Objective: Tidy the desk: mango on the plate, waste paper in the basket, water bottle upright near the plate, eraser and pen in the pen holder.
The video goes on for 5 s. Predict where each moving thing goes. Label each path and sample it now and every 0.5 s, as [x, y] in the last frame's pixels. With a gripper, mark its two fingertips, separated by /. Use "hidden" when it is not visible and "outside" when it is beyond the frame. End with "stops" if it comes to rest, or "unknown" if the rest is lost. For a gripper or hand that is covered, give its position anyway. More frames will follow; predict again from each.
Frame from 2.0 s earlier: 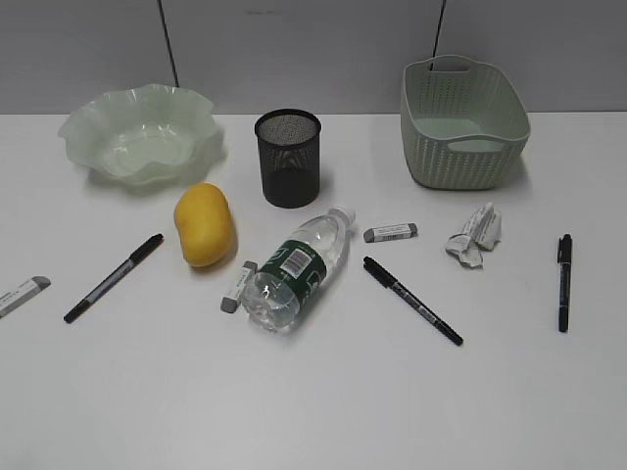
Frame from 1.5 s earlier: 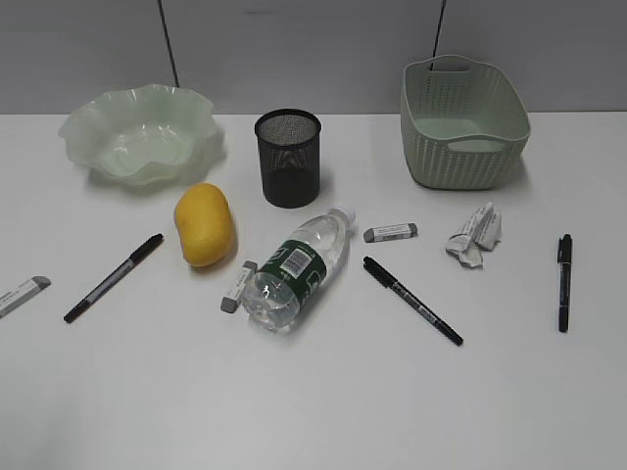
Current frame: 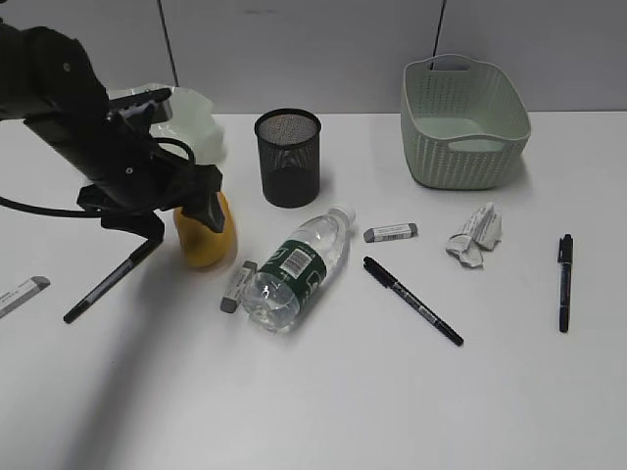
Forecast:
yellow mango: [204, 224] [207, 224] [209, 222] [181, 100] [168, 109] [156, 124] [145, 135] stops
robot's left gripper: [164, 234]/[217, 226] [183, 237]/[232, 230] [189, 244]/[231, 238] [165, 128]/[209, 128] [95, 93]/[138, 89] [121, 138]/[160, 135] [118, 136]/[162, 133] [49, 69]/[102, 67] outside outside outside

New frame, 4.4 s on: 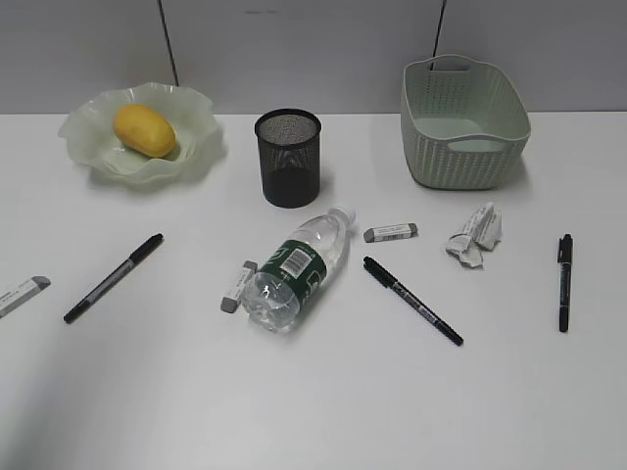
crumpled white paper: [475, 235] [475, 235] [475, 235] [475, 235] [475, 235] [475, 235] [475, 235] [475, 235] [485, 181] [498, 114] [492, 65]
robot's right gripper: outside outside outside outside outside outside [498, 196]/[546, 213] [460, 196]/[508, 213] [473, 229]/[486, 233] [487, 141]/[492, 142] [490, 24]/[496, 26]

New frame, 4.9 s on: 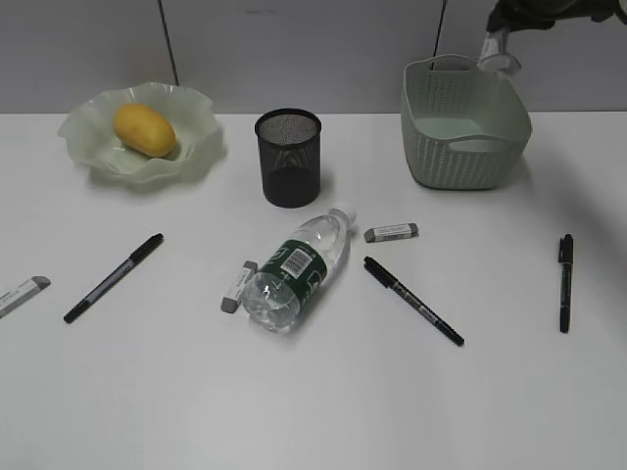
crumpled white paper: [498, 53] [464, 126] [458, 151] stops
robot's left gripper: outside outside outside outside outside outside outside outside outside/[42, 179] [222, 187]/[271, 207] [274, 211]/[320, 233]
robot's right gripper: [495, 25]/[501, 27] [458, 50]/[492, 57] [461, 79]/[509, 84] [513, 145]/[569, 141] [599, 184]/outside outside outside stops

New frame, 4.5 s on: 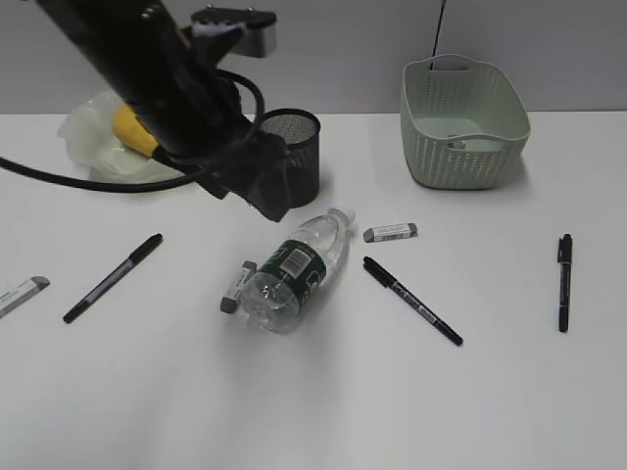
clear water bottle with green label: [299, 269] [297, 269] [295, 269] [293, 269] [310, 208] [258, 86] [163, 88] [67, 96] [21, 98] [37, 131] [46, 170]
robot's left gripper: [226, 189]/[274, 209] [275, 214]/[321, 236] [285, 239]/[330, 261] [287, 249]/[323, 267] [304, 194]/[343, 209] [251, 62]/[296, 75] [50, 57]/[104, 63] outside/[17, 51] outside/[32, 76] [11, 124]/[55, 120] [25, 165]/[67, 160]

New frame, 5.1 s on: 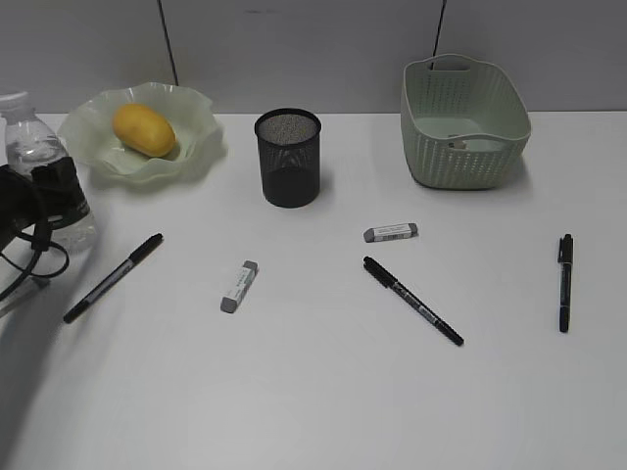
robot's left gripper: [26, 172]/[68, 167] [29, 161]/[79, 157] [15, 173]/[70, 169] outside/[43, 184] outside outside outside stops
robot's right gripper: outside outside outside outside outside outside outside outside outside outside [548, 231]/[604, 237]

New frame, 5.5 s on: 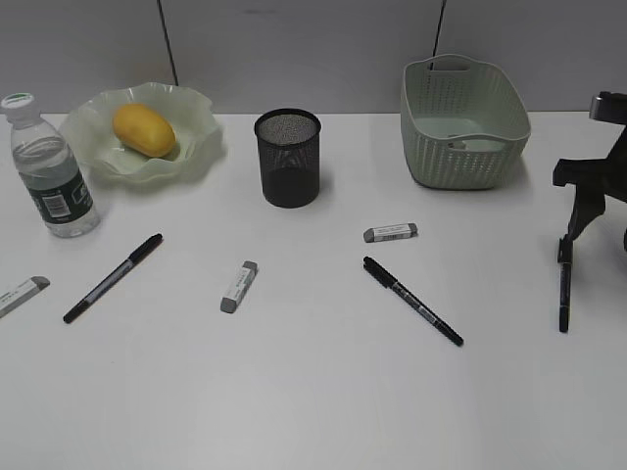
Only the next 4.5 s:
black marker pen: [564, 282] [564, 282] [564, 282] [564, 282] [566, 282] [568, 281] [477, 124] [351, 30] [291, 74] [281, 128]
robot's right gripper: [576, 231]/[625, 241] [564, 242]/[607, 250] [559, 247]/[595, 254] [561, 251]/[590, 257] [565, 252]/[588, 257] [564, 252]/[577, 255] [517, 110]/[530, 111] outside [276, 25]/[287, 23] [263, 57]/[298, 50]

